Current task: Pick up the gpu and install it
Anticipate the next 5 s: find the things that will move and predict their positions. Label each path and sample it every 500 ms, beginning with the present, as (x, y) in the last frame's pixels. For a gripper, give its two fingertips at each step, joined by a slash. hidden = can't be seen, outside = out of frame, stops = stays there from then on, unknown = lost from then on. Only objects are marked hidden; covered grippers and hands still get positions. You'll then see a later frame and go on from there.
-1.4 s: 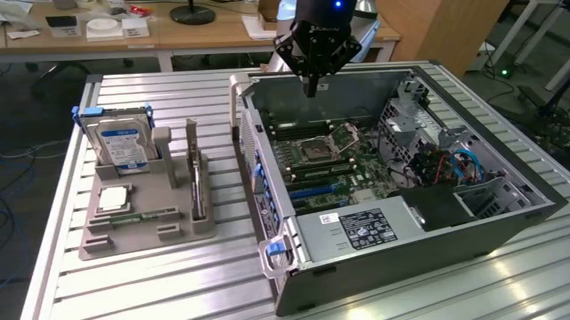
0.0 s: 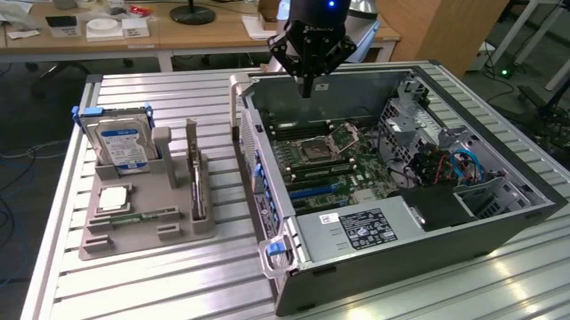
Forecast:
gripper: (304, 94)/(303, 94) (302, 94)/(302, 94) (301, 95)/(300, 95) (299, 95)/(299, 95) (298, 95)/(298, 95) (297, 95)/(297, 95) (296, 95)/(295, 95) (294, 95)/(294, 95) (293, 95)/(292, 95) stops

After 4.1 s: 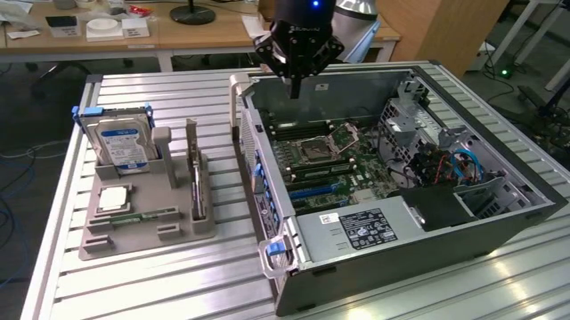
gripper: (292, 95)/(292, 95) (290, 95)/(290, 95) (288, 96)/(288, 96) (285, 96)/(285, 96) (282, 96)/(282, 96) (278, 97)/(278, 97) (275, 97)/(274, 97) (271, 97)/(271, 97) (267, 98)/(267, 98) (263, 98)/(263, 98) (260, 98)/(259, 98)

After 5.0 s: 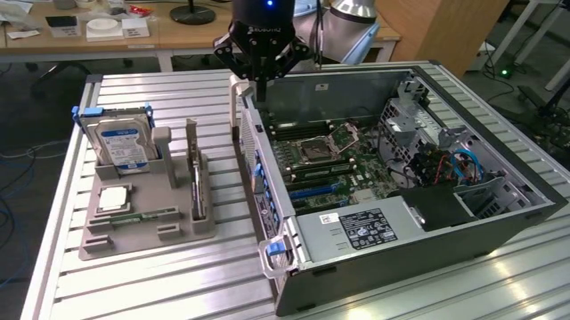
gripper: (260, 98)/(259, 98) (256, 99)/(255, 99) (252, 99)/(251, 99) (248, 100)/(248, 100) (245, 100)/(244, 100) (241, 100)/(241, 100) (238, 101)/(237, 101) (235, 101)/(234, 101) (231, 101)/(231, 101) (228, 101)/(228, 101) (225, 102)/(224, 102)

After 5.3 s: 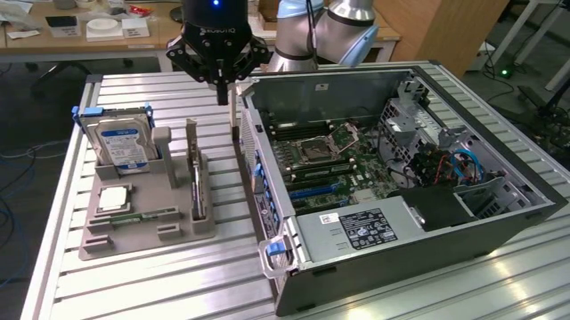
gripper: (222, 102)/(222, 102) (219, 102)/(218, 102) (215, 103)/(214, 103) (211, 103)/(211, 103) (208, 103)/(207, 103) (204, 104)/(204, 104) (200, 104)/(200, 104) (197, 104)/(196, 104) (193, 105)/(193, 105) (189, 105)/(189, 105) (183, 106)/(183, 106)

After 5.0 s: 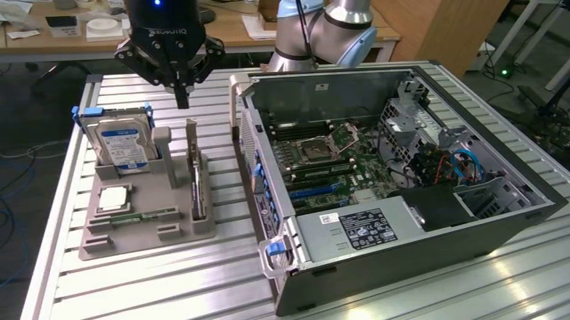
gripper: (183, 106)/(183, 106) (182, 106)/(181, 106) (182, 106)/(181, 106) (182, 106)/(181, 106) (184, 106)/(179, 106) (191, 105)/(172, 106) (199, 103)/(163, 105) (201, 102)/(161, 105) (200, 102)/(160, 106) (200, 103)/(160, 108) (201, 107)/(161, 111)

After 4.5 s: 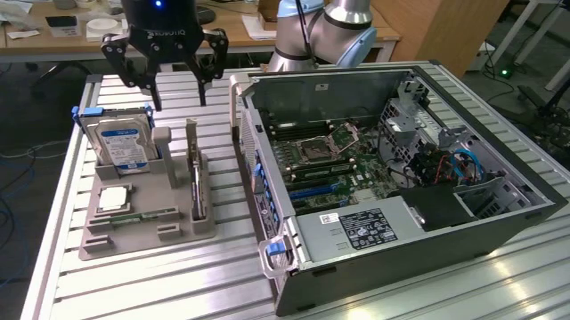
gripper: (200, 103)/(160, 108) (201, 107)/(161, 111) (201, 110)/(161, 114) (201, 112)/(162, 116) (201, 115)/(162, 118) (202, 117)/(163, 121) (202, 120)/(164, 123) (202, 122)/(164, 125) (203, 126)/(165, 129) (203, 129)/(165, 133) (203, 131)/(165, 135)

